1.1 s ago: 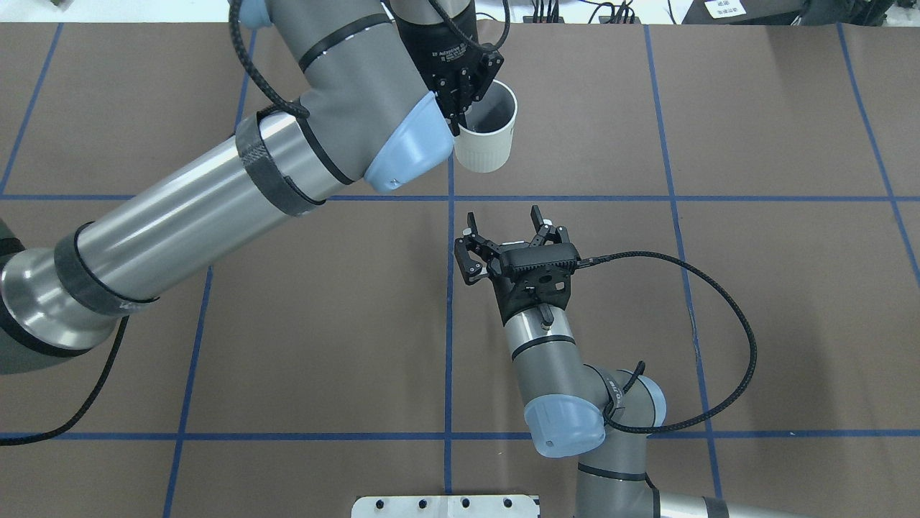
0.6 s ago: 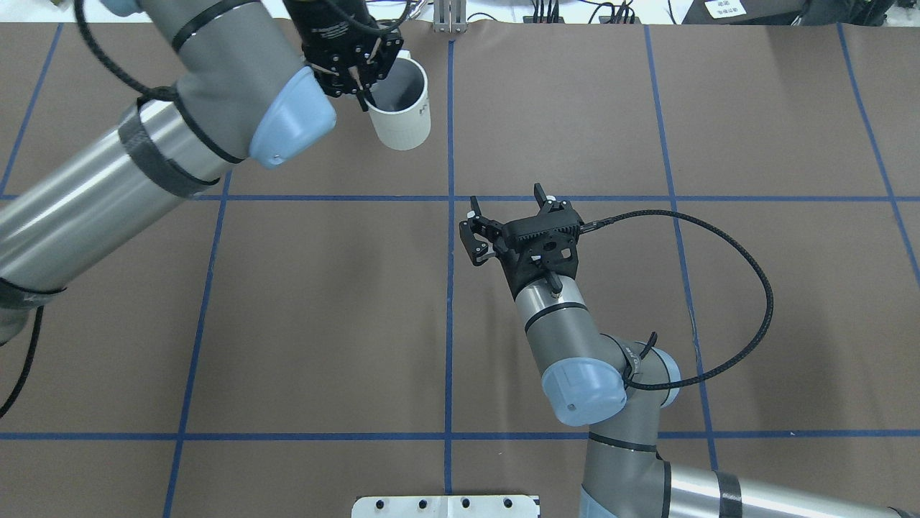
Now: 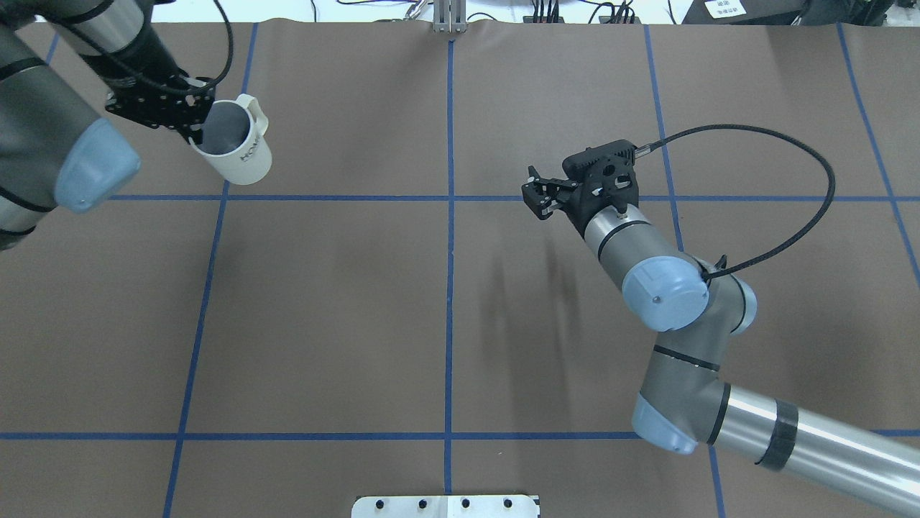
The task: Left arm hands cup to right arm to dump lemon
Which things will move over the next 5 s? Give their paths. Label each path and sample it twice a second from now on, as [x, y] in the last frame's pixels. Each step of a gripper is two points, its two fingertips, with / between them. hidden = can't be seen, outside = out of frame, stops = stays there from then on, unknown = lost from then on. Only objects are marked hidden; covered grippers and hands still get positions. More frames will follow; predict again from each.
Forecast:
white mug: [237, 141] [131, 204] [80, 250] [76, 263] [76, 269] stops
robot's left gripper: [199, 139]/[202, 139] [89, 198]/[92, 199] [41, 244]/[44, 245] [37, 258]/[39, 258] [36, 262]/[46, 263] outside/[46, 234] outside outside outside outside outside
robot's right gripper: [529, 170]/[582, 153] [591, 157]/[638, 137] [674, 142]/[719, 125] [756, 146]/[800, 128] [780, 161]/[823, 145] [828, 164]/[873, 154] [878, 185]/outside outside outside outside outside

